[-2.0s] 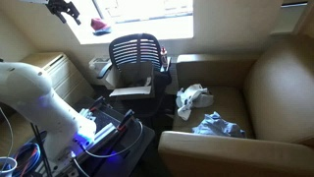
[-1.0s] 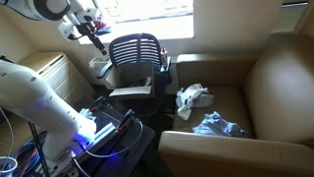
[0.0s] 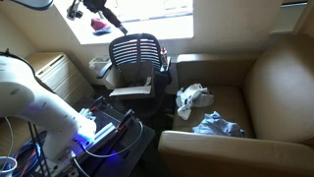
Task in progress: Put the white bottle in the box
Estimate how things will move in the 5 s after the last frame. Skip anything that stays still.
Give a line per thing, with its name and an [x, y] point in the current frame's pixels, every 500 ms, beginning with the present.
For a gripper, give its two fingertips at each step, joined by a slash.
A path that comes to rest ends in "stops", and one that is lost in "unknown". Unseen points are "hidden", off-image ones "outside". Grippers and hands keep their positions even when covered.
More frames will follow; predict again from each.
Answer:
gripper: [127, 32]/[123, 29] [124, 28]/[116, 28] [148, 51]/[137, 44] [152, 57]/[139, 48] [161, 40]/[143, 32] [162, 50]/[147, 46] [170, 50]/[157, 46] [163, 55]/[151, 52] [167, 55]/[155, 53] [169, 55]/[158, 53] [170, 51]/[159, 50]

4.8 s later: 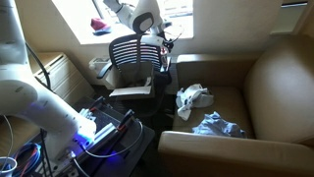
white bottle with red cap: [164, 57] [164, 57] [164, 57] [164, 57] [164, 57] [164, 57] [164, 56] [161, 51] [148, 48] [138, 55] [139, 59]
gripper: [170, 51]/[159, 50] [170, 52]/[159, 51] [170, 51]/[159, 50] [170, 51]/[159, 50] [171, 51]/[159, 49] [169, 51]/[161, 50] [167, 51]/[163, 50] [165, 46]/[162, 46] [141, 30]/[138, 29] [144, 52]/[141, 51] [145, 55]/[142, 54]

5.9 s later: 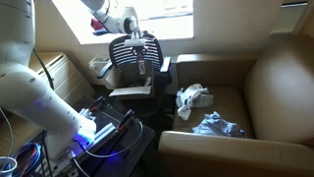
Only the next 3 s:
white bottle with red cap: [142, 65] [141, 72] [140, 78] [141, 80] [143, 80] [140, 85] [137, 90]
gripper: [143, 59]/[140, 60] [140, 68]/[137, 68] [140, 73]/[138, 74] [141, 75]/[138, 76] [143, 75]/[141, 76] [139, 85]/[137, 85] [142, 84]/[137, 84]

